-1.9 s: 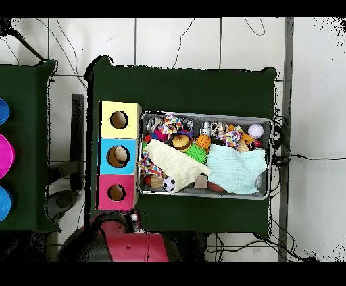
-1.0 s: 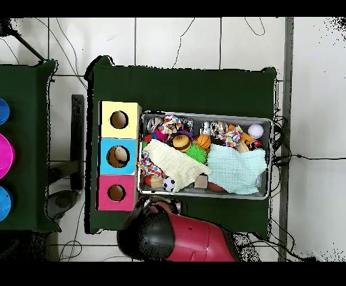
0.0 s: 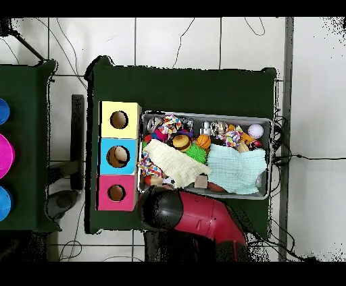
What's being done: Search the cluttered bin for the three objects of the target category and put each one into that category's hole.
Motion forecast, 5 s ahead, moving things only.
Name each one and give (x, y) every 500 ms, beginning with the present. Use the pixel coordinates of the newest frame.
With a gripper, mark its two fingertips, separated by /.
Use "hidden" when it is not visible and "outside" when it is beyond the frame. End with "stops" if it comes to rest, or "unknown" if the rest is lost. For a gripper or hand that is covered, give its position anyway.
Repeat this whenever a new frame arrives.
gripper: (164, 190)/(176, 191) (165, 178)/(177, 179) (179, 164)/(190, 166) (203, 163)/(215, 166) (201, 163)/(214, 165) (174, 162)/(187, 163) (154, 165)/(166, 164) (134, 167)/(147, 165) (125, 169)/(138, 167) (138, 167)/(150, 169) (152, 160)/(163, 167)

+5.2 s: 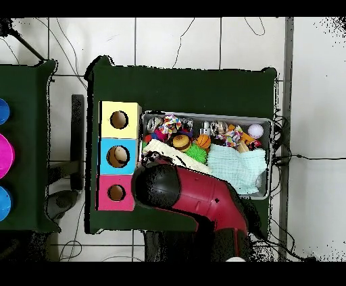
gripper: (162, 158)/(172, 164) (183, 155)/(196, 157) (178, 124)/(191, 123) (168, 129)/(181, 128) (163, 172)/(175, 171) (160, 177)/(172, 176) (160, 165)/(172, 164) (157, 159)/(170, 158) (156, 152)/(168, 150) (158, 139)/(170, 138) (160, 135)/(173, 134)

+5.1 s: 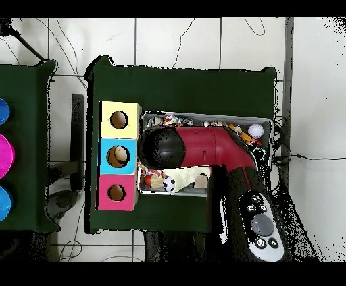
gripper: (161, 134)/(173, 133) (163, 130)/(176, 129) (170, 131)/(170, 131) (168, 131)/(173, 130) (165, 131)/(179, 130) (165, 132)/(179, 131) (166, 133)/(179, 132) (168, 134)/(181, 133) (170, 137)/(182, 136) (170, 135)/(183, 134) (171, 118)/(185, 117)

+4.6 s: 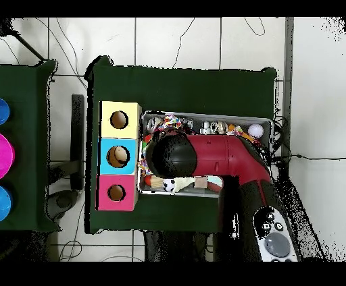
gripper: (170, 133)/(183, 132) (172, 111)/(186, 111) (173, 111)/(187, 111) (172, 135)/(184, 135) (169, 135)/(182, 135) (163, 133)/(176, 132) (163, 129)/(175, 128) (164, 125)/(176, 124) (169, 120)/(181, 120) (170, 125)/(181, 125) (169, 128)/(180, 128)

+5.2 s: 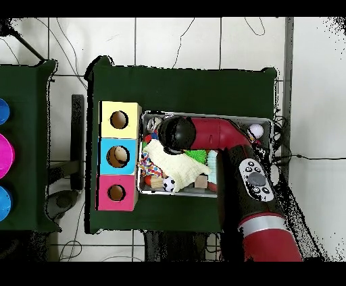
gripper: (169, 133)/(179, 133) (167, 139)/(178, 139) (167, 138)/(177, 138) (169, 133)/(179, 132) (170, 129)/(180, 129) (170, 124)/(181, 124) (170, 124)/(179, 124) (175, 116)/(175, 116) (169, 116)/(180, 115) (169, 117)/(180, 117) (169, 119)/(180, 119)

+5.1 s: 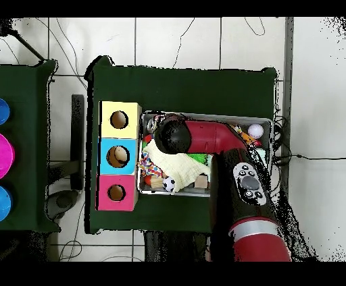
gripper: (169, 119)/(180, 119) (171, 122)/(176, 122) (174, 122)/(174, 122) (175, 120)/(175, 120) (175, 119)/(175, 119) (175, 122)/(175, 122) (173, 127)/(173, 127) stops

